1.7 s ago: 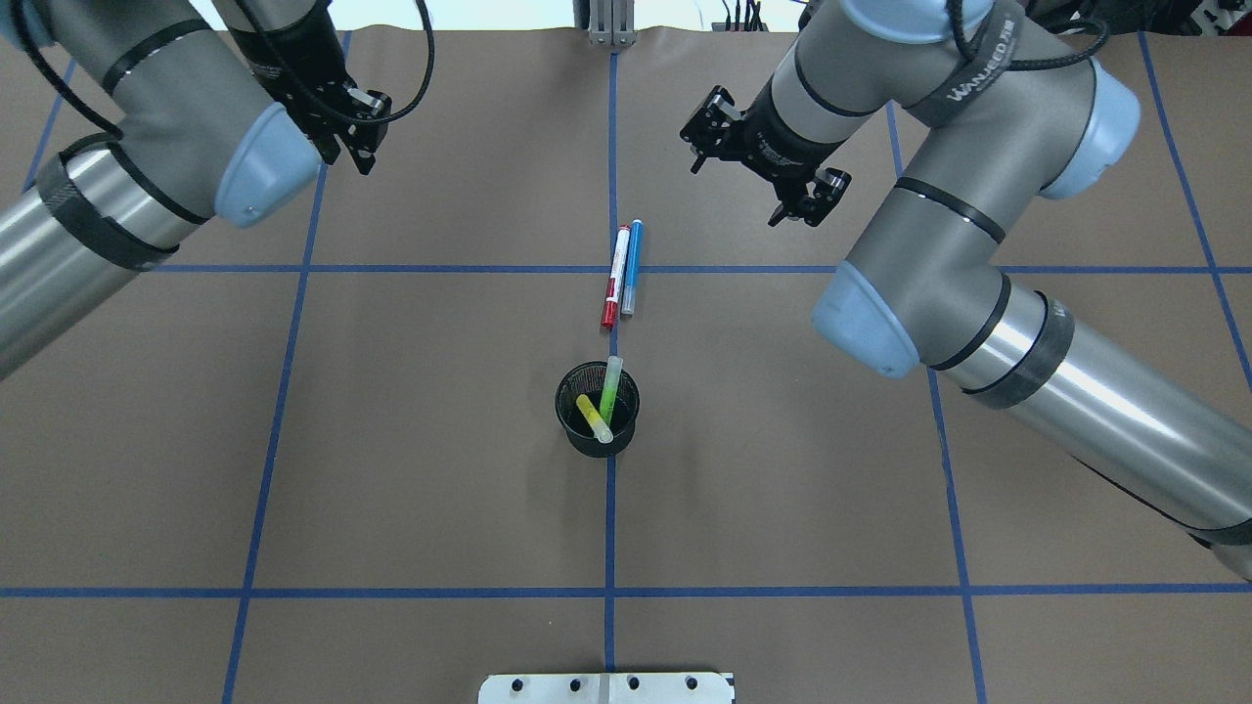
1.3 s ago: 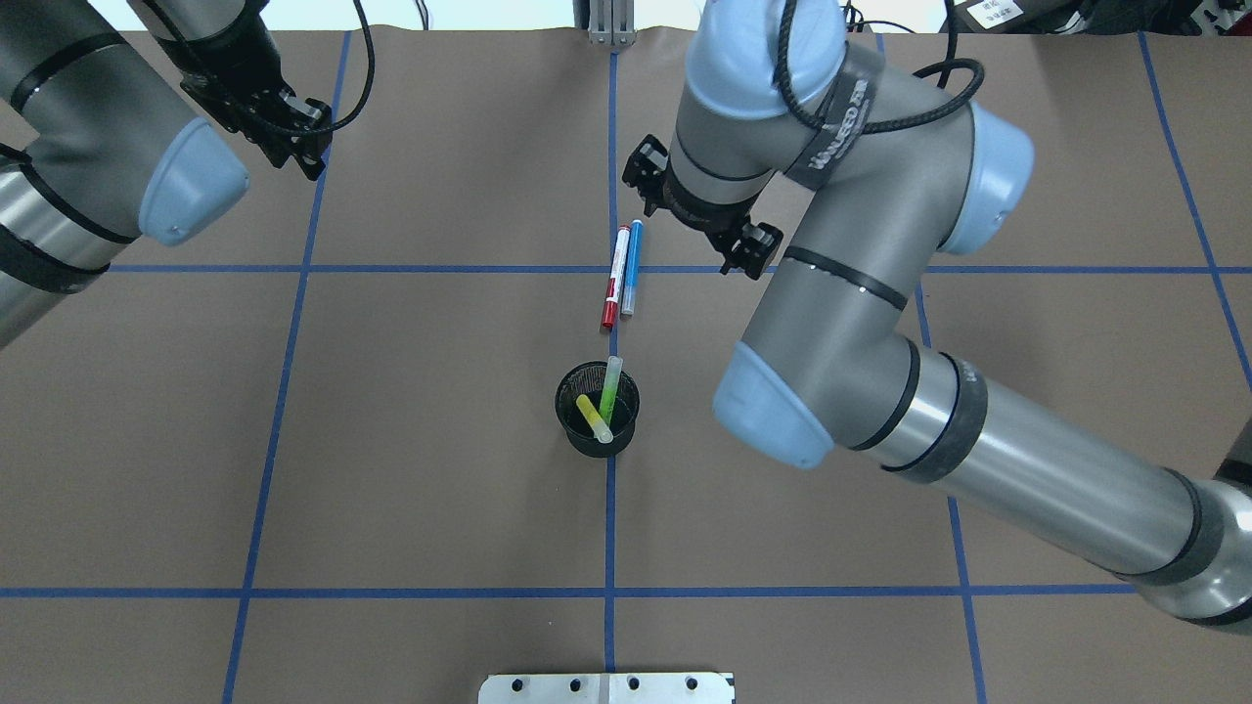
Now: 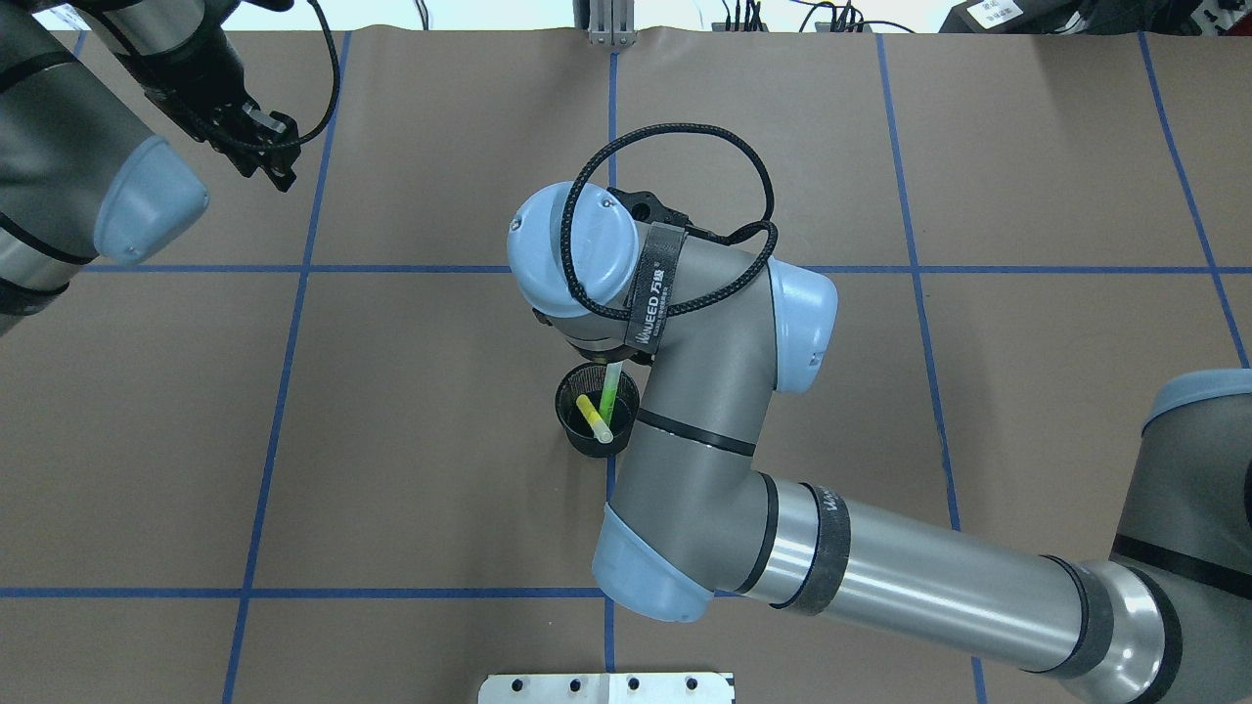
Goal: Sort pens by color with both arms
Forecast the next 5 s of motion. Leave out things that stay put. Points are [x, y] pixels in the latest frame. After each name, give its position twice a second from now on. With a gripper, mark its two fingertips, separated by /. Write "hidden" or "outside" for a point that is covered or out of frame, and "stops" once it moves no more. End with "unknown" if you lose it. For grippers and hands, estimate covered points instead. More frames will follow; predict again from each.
green highlighter: [608, 397] [608, 397] [608, 397] [608, 397] [608, 397] [608, 397] [608, 397] [608, 397] [608, 397] [607, 396] [604, 371]
robot's left gripper: [255, 172]/[289, 185] [254, 173]/[288, 187] [253, 174]/[287, 187] [252, 174]/[286, 187] [246, 170]/[287, 186] [231, 160]/[296, 185] stops
robot's right gripper: [583, 331]/[657, 361] [583, 354]/[646, 376] [595, 364]/[646, 380] [598, 367]/[642, 380] [592, 368]/[633, 379] [592, 365]/[633, 376] [599, 360]/[633, 369] [603, 362]/[631, 369] [605, 364]/[624, 369] [606, 363]/[621, 367] [602, 333]/[618, 338]

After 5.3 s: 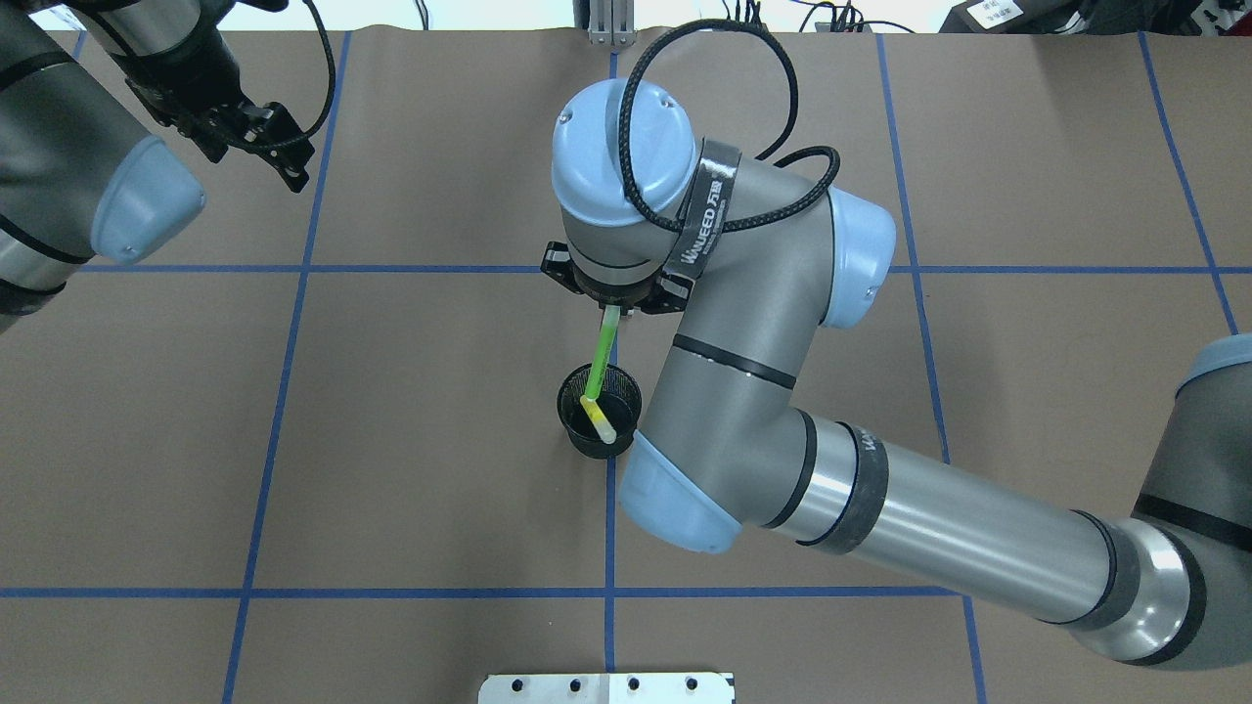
green highlighter: [603, 354] [613, 309] [605, 264] hidden hidden [587, 248] [584, 251] [574, 259] [534, 265] [499, 262] [492, 262]
robot's left gripper: [226, 158]/[300, 186] [227, 160]/[301, 187] [226, 161]/[300, 188] [222, 163]/[297, 190] [218, 166]/[293, 193] [216, 168]/[290, 195] [217, 169]/[292, 195] [218, 170]/[293, 196] [222, 170]/[298, 194] [279, 189]/[361, 199] [361, 214]/[449, 200]
robot's right gripper: [607, 301]/[622, 306] [617, 262]/[633, 265] [603, 234]/[619, 234] [592, 203]/[608, 202] [576, 201]/[591, 200] [576, 204]/[590, 203] [574, 204]/[588, 204] [570, 214]/[589, 213] [559, 208]/[603, 206] [646, 172]/[716, 176] [771, 142]/[849, 151]

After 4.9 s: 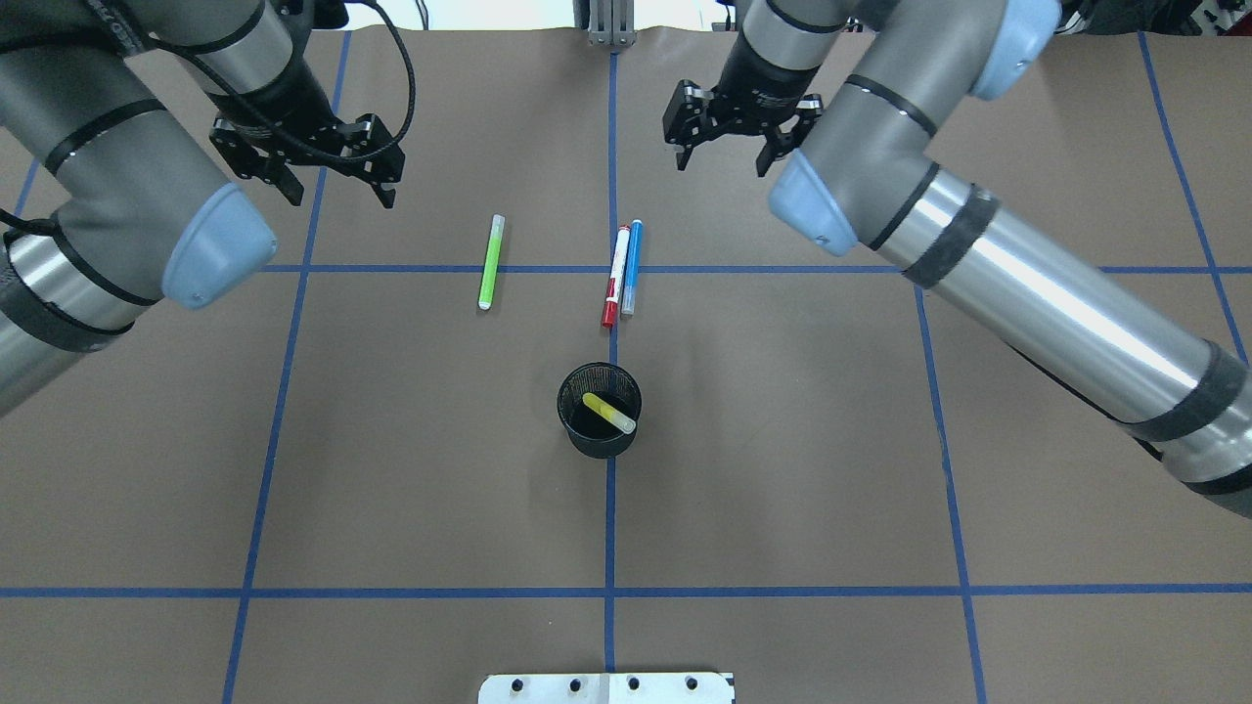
robot's left gripper: [341, 208]/[428, 200] [415, 254]/[502, 226] [460, 317]/[543, 283] [513, 369]/[591, 338] [558, 389]/[633, 363] [578, 407]/[644, 384] [592, 429]/[653, 408] [597, 433]/[648, 417] [600, 432]/[644, 419] [607, 430]/[641, 421] [611, 430]/[633, 424]
robot's right gripper: [738, 149]/[816, 158] [851, 140]/[929, 143] [882, 152]/[961, 149] [882, 156]/[961, 152] [878, 160]/[958, 154] [870, 170]/[949, 163] [866, 177]/[944, 169] [861, 182]/[939, 173] [859, 184]/[937, 175] stops

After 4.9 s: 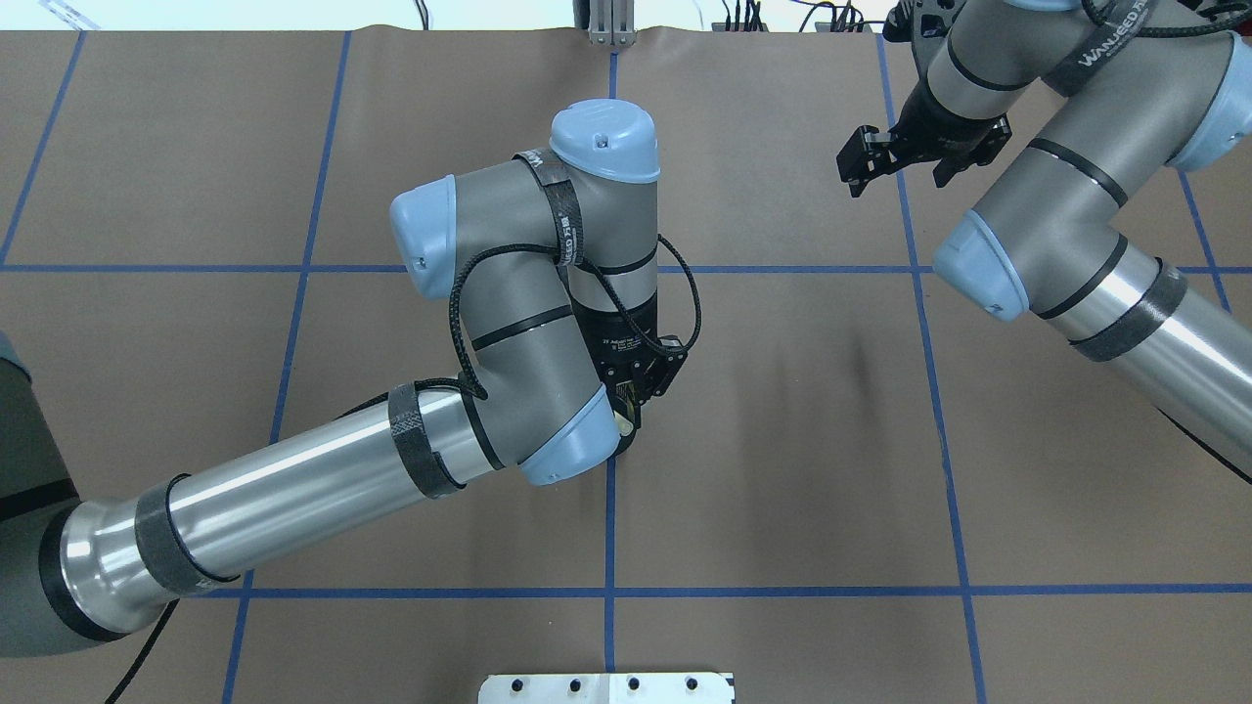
yellow highlighter: [608, 415] [607, 415] [604, 415] [604, 396] [588, 334] [540, 260] [483, 204] [445, 182] [446, 200] [457, 218] [468, 237]
robot's left gripper: [611, 430]/[635, 423] [613, 429]/[628, 425] [612, 429]/[626, 425] [605, 411]/[620, 407] [593, 367]/[610, 361] [519, 262]/[536, 258] [434, 208]/[450, 206] [427, 193]/[441, 192] [428, 228]/[441, 228] [443, 245]/[455, 245] [459, 268]/[471, 269]

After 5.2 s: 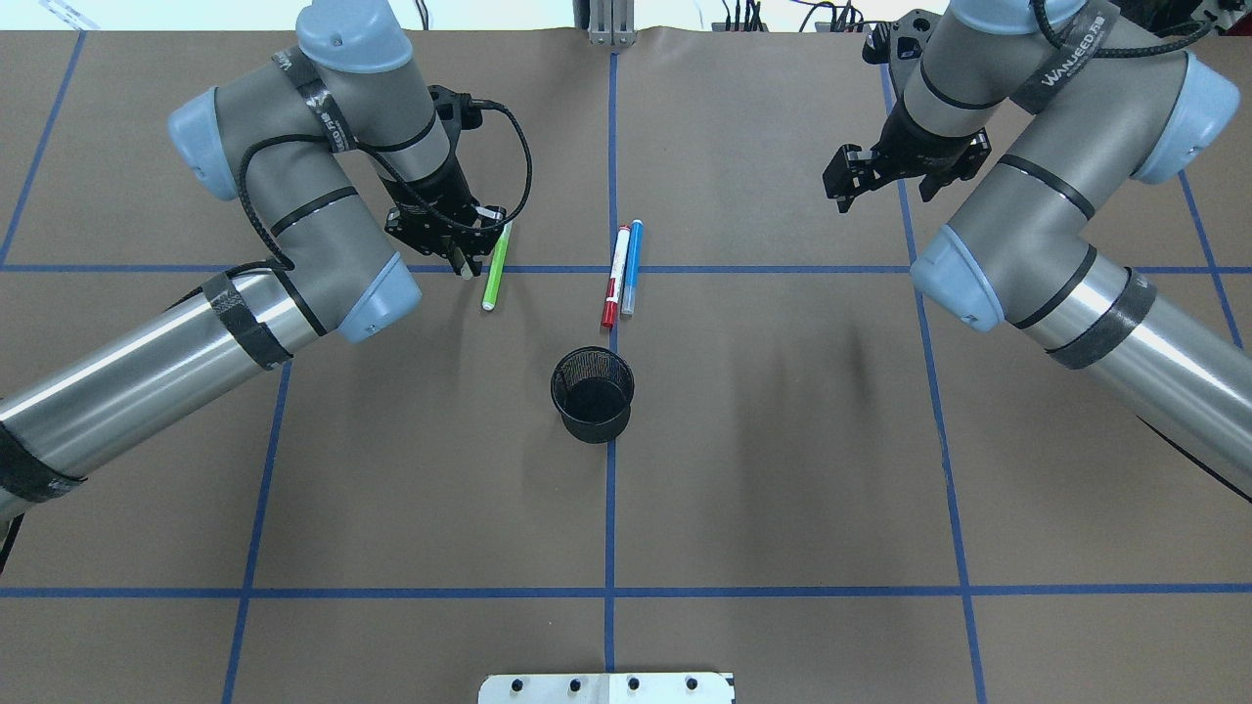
green highlighter: [497, 264] [513, 269] [522, 273] stops
yellow highlighter: [472, 242] [497, 260] [509, 268] [494, 267] [474, 265] [464, 265] [479, 276] stops
robot's left gripper: [464, 270]/[477, 270] [489, 284]/[502, 284] [509, 293]/[522, 293] [479, 280]/[491, 281] [461, 283]/[473, 284] [454, 286]/[470, 287] [447, 284]/[482, 285] [405, 232]/[475, 233] [254, 151]/[329, 159] [43, 83]/[116, 109] outside
robot's right gripper: [843, 206]/[919, 196] [845, 207]/[921, 196] [846, 204]/[921, 193] [845, 203]/[920, 192] [846, 203]/[920, 192] [846, 204]/[920, 193] [845, 204]/[920, 193] [847, 190]/[922, 180] [921, 142]/[996, 132] [1036, 109]/[1109, 99] [1140, 114]/[1212, 102]

